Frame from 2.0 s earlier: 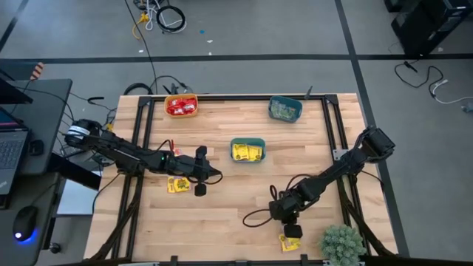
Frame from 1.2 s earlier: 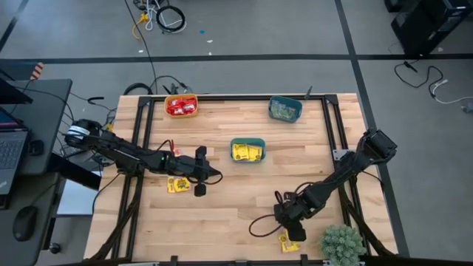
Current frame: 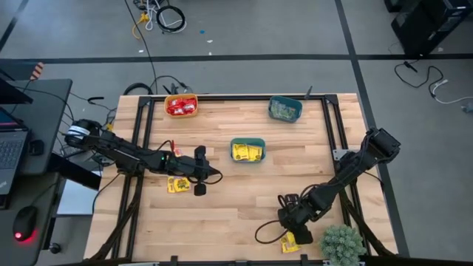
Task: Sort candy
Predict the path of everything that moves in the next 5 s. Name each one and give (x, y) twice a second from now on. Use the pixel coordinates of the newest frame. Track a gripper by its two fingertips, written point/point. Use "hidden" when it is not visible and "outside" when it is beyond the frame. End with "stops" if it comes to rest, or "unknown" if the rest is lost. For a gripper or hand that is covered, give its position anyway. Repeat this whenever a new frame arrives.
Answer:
yellow candy packet: (290, 242) (289, 236) (288, 231) (285, 223) stops
robot's right gripper: (292, 232)/(289, 221) (282, 216)/(281, 206) (292, 227)/(289, 215) (277, 200)/(278, 190) (276, 211)/(275, 199) (276, 207)/(275, 198) (278, 203)/(277, 197) (265, 196)/(265, 196) (250, 167)/(250, 167) (267, 189)/(267, 184) (276, 209)/(274, 198)

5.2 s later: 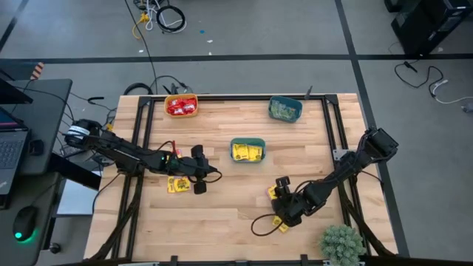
yellow candy packet: (277, 194) (276, 193) (274, 191) (273, 190) (270, 185) (269, 183) (265, 177) hidden hidden hidden (250, 150)
robot's left gripper: (217, 170)/(217, 170) (217, 170)/(217, 170) (216, 170)/(216, 170) (216, 170)/(216, 170) (215, 169)/(215, 170) (215, 169)/(215, 170) (215, 169)/(215, 170) (216, 169)/(216, 170) (216, 169)/(216, 169) (203, 172)/(203, 172) (190, 181)/(190, 183)
robot's right gripper: (277, 205)/(275, 197) (276, 198)/(276, 198) (278, 202)/(276, 196) (273, 197)/(272, 195) (268, 189)/(268, 188) (271, 196)/(269, 189) (266, 185)/(266, 185) (252, 159)/(252, 159) (254, 156)/(254, 155) (250, 162)/(251, 151) (248, 172)/(248, 161)

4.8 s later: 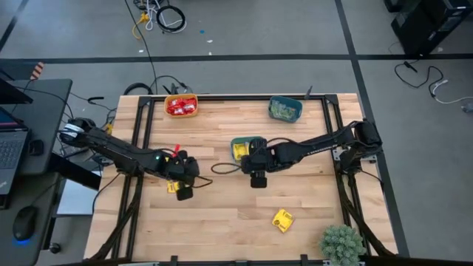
yellow candy packet: (182, 183) hidden hidden hidden hidden (182, 175) (191, 172) (202, 168) (219, 158) (222, 154) (217, 153)
robot's left gripper: (194, 178)/(194, 178) (190, 184)/(189, 191) (189, 185)/(189, 191) (191, 186)/(191, 186) (177, 184)/(177, 191) (179, 179)/(178, 181) (187, 176)/(187, 176) (198, 171)/(198, 171) (218, 157)/(218, 157) (233, 146)/(233, 147) (216, 158)/(216, 159)
robot's right gripper: (249, 168)/(249, 157) (247, 176)/(247, 165) (246, 175)/(246, 164) (250, 172)/(250, 163) (249, 173)/(249, 163) (249, 173)/(249, 165) (258, 163)/(259, 158) (262, 161)/(263, 157) (271, 155)/(272, 151) (275, 150)/(276, 147) (274, 157)/(275, 152)

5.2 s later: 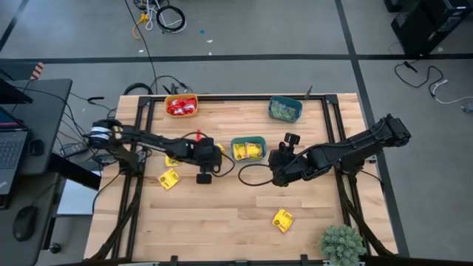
yellow candy packet: (216, 151) (214, 149) (224, 147) (242, 148) (246, 149) (243, 149) (241, 149) stops
robot's left gripper: (214, 161)/(214, 165) (215, 157)/(216, 160) (217, 149)/(217, 149) (237, 158)/(237, 158) (236, 154)/(236, 154) (235, 150)/(234, 154) (235, 153)/(234, 158) (210, 169)/(209, 173) (177, 170)/(178, 175) (176, 178)/(178, 182) (186, 177)/(186, 177)
robot's right gripper: (273, 157)/(274, 153) (273, 157)/(274, 153) (273, 157)/(274, 153) (273, 157)/(274, 153) (273, 157)/(274, 153) (273, 157)/(274, 153) (274, 158)/(275, 154) (264, 171)/(264, 169) (260, 173)/(260, 170) stops

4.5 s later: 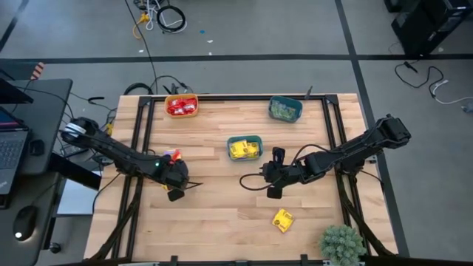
yellow candy packet: (169, 179) hidden (234, 149) (242, 149) hidden hidden (241, 146) stops
robot's left gripper: (176, 178)/(178, 182) (186, 177)/(186, 177) (218, 159)/(218, 159) (243, 150)/(243, 150) (244, 148)/(243, 151) (240, 157)/(240, 158) (223, 164)/(223, 165) (213, 166)/(213, 166) stops
robot's right gripper: (260, 173)/(260, 170) (260, 173)/(261, 170) (268, 169)/(268, 166) (269, 168)/(270, 166) (269, 169)/(270, 165) (270, 167)/(273, 160) (264, 185)/(264, 184) (275, 213)/(275, 206) (275, 228)/(276, 220) (272, 213)/(272, 213) (260, 188)/(260, 187)

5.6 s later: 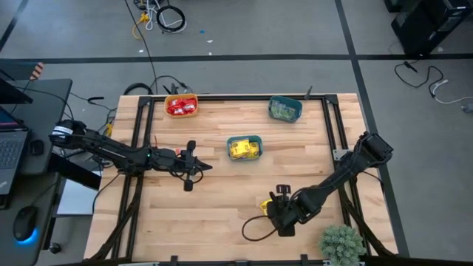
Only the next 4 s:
yellow candy packet: (270, 208) (271, 206) (253, 174) (242, 147) stops
robot's left gripper: (212, 168)/(212, 168) (212, 167)/(212, 167) (213, 166)/(213, 166) (210, 166)/(210, 166) (210, 166)/(210, 167) (205, 167)/(205, 167) (181, 166)/(181, 167) (177, 157)/(179, 162) (181, 160)/(182, 161)
robot's right gripper: (275, 216)/(274, 207) (276, 209)/(276, 208) (258, 178)/(258, 177) (254, 149)/(254, 149) (255, 149)/(257, 145) (248, 151)/(249, 148) (243, 150)/(244, 143) (242, 154)/(244, 144) (243, 155)/(244, 148)

